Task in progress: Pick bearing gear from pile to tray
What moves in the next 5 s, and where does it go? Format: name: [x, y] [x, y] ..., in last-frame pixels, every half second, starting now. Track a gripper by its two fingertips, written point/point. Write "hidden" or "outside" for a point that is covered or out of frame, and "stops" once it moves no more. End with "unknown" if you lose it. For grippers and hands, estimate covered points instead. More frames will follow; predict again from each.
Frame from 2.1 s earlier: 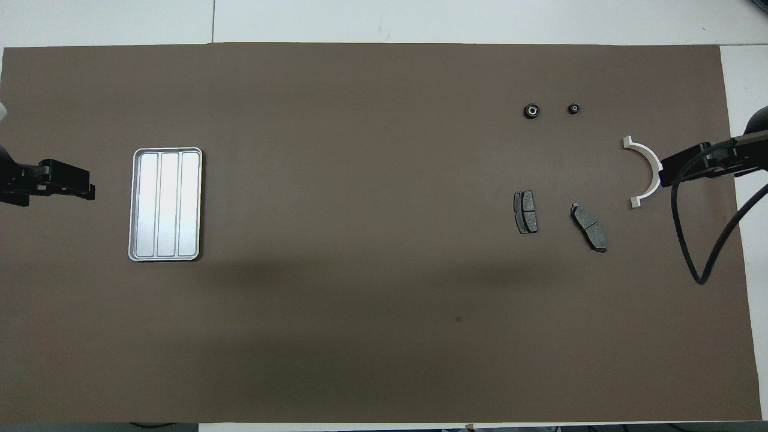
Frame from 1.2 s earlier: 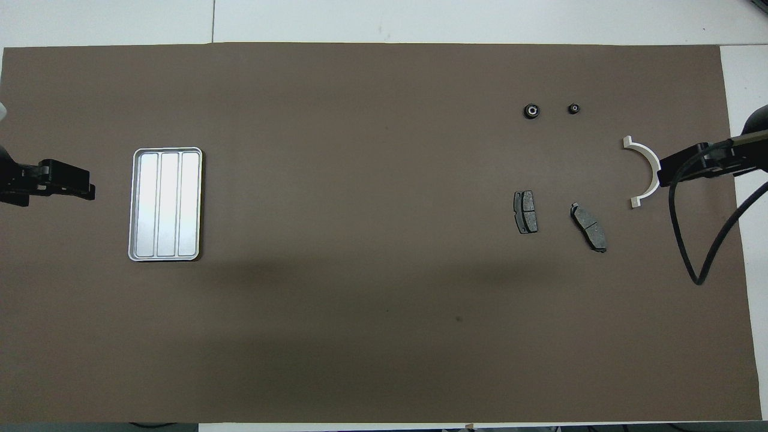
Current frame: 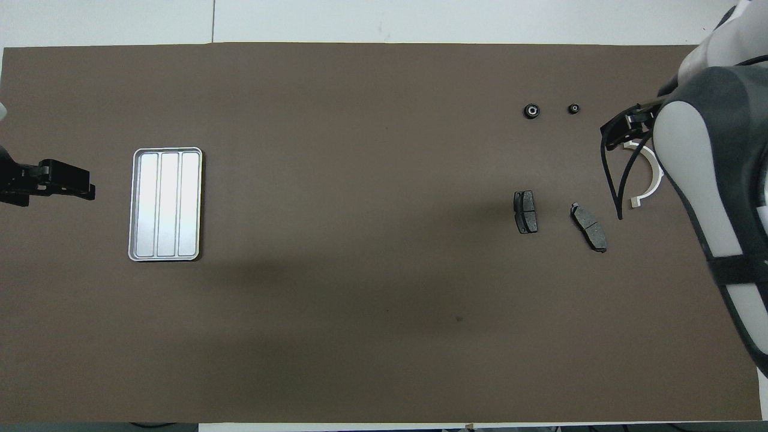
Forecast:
robot's right gripper: [667, 132]/[610, 144] [606, 117]/[558, 127] [582, 113]/[538, 120] [574, 114]/[532, 119] [569, 110]/[528, 115] [555, 109]/[515, 112] [546, 107]/[510, 109] [544, 107]/[515, 108] [536, 107]/[521, 107] [536, 108]/[521, 109] [529, 115]/[513, 116]

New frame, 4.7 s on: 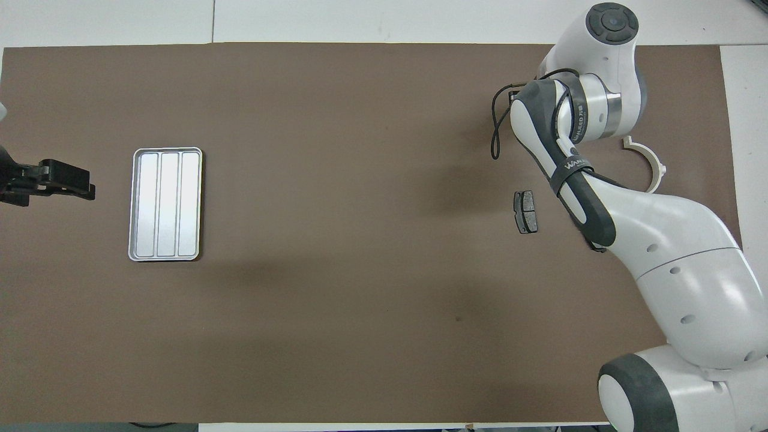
robot's left gripper: [87, 192]/[24, 199] [87, 192]/[24, 199] [87, 192]/[24, 199] [87, 192]/[24, 199] [87, 192]/[24, 199] [89, 193]/[26, 203] [124, 178]/[68, 200] [276, 154]/[235, 184] [336, 149]/[302, 175] [355, 163]/[322, 187] [351, 166]/[325, 187]
robot's right gripper: [536, 113]/[521, 114] [500, 120]/[485, 119] [417, 142]/[402, 137] [366, 164]/[352, 156] [353, 179]/[341, 171] [357, 182]/[337, 168] [428, 146]/[387, 128] [509, 130]/[467, 121] [558, 121]/[516, 122] [579, 112]/[538, 118] [593, 107]/[552, 115]

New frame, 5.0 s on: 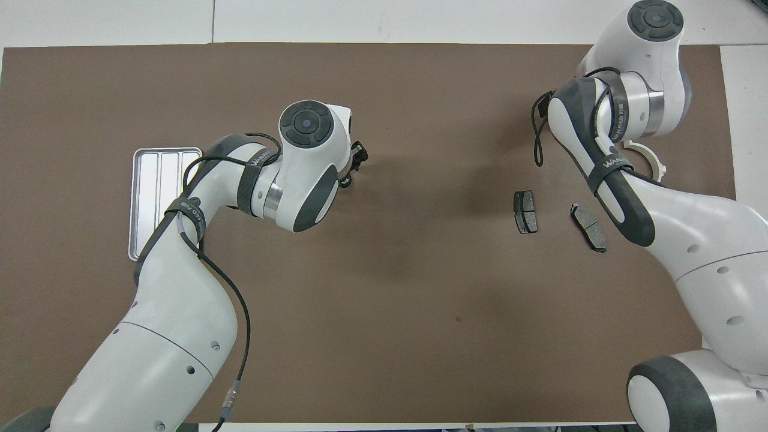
large black bearing gear: [344, 180] [344, 180] hidden [205, 196] [175, 206] [157, 219] [167, 228] stops
robot's left gripper: [351, 166]/[325, 187] [352, 170]/[333, 185] [341, 174]/[329, 183] [249, 177]/[233, 186] [146, 204]/[129, 209] [163, 216]/[148, 221] [168, 223]/[152, 227] [171, 226]/[156, 230] [174, 221]/[150, 227] [183, 197]/[141, 210] [209, 187]/[168, 204]
robot's right gripper: [593, 107]/[553, 115] [592, 103]/[552, 110] [585, 105]/[549, 112] [589, 105]/[553, 110] [584, 104]/[556, 108] [589, 106]/[564, 109] [580, 107]/[568, 108] [575, 111]/[565, 112] [496, 120]/[485, 118] [402, 148]/[392, 144] [355, 176]/[346, 171]

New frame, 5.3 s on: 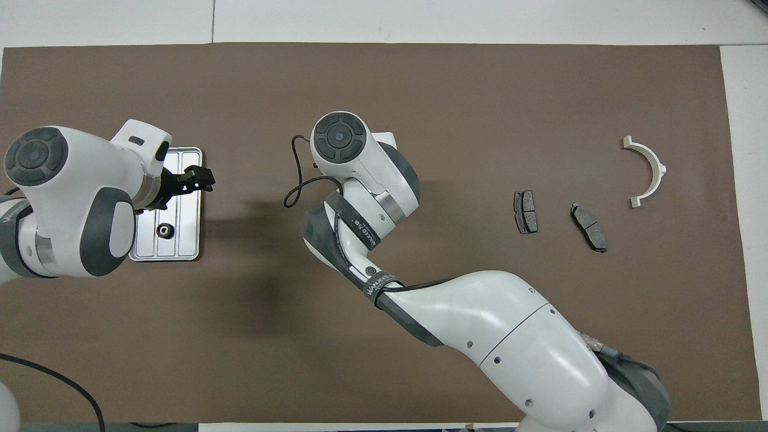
small black bearing gear: hidden hidden hidden [347, 179] [347, 179] hidden hidden hidden hidden hidden [220, 172]
robot's left gripper: [206, 185]/[165, 202] [206, 183]/[165, 201] [212, 170]/[172, 191] [291, 145]/[255, 171] [351, 153]/[317, 177] [364, 166]/[333, 187] [362, 168]/[334, 186] [360, 169]/[335, 185] [353, 171]/[339, 180] [333, 171]/[325, 177] [223, 169]/[213, 174]
robot's right gripper: [353, 179]/[345, 173] [355, 180]/[340, 169] [405, 156]/[366, 135] [540, 104]/[484, 102] [694, 117]/[625, 124] [746, 171]/[671, 177] [742, 176]/[670, 182] [738, 177]/[667, 183] [740, 178]/[668, 183] [739, 184]/[668, 189] [740, 184]/[670, 189]

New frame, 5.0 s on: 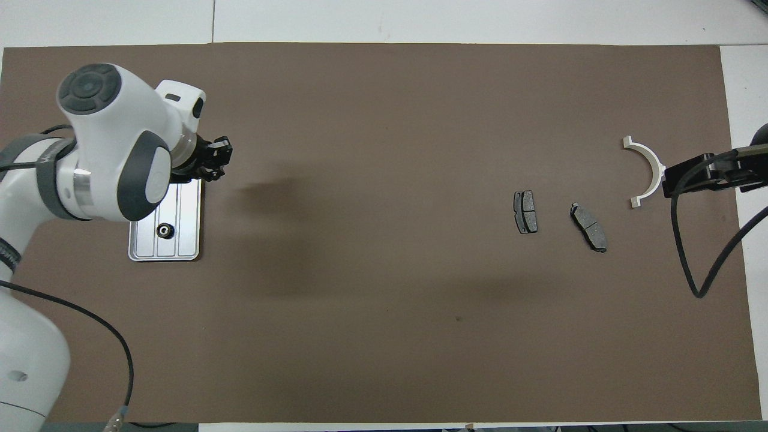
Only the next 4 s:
small black bearing gear: [220, 172] [203, 179] [185, 186] [168, 193] stops
robot's left gripper: [220, 169]/[209, 174] [163, 177]/[153, 180] [170, 187]/[160, 190] [171, 189]/[161, 192] [172, 179]/[132, 192] [94, 198]/[38, 217] [76, 193]/[16, 209] [70, 185]/[9, 200] [76, 183]/[15, 196]

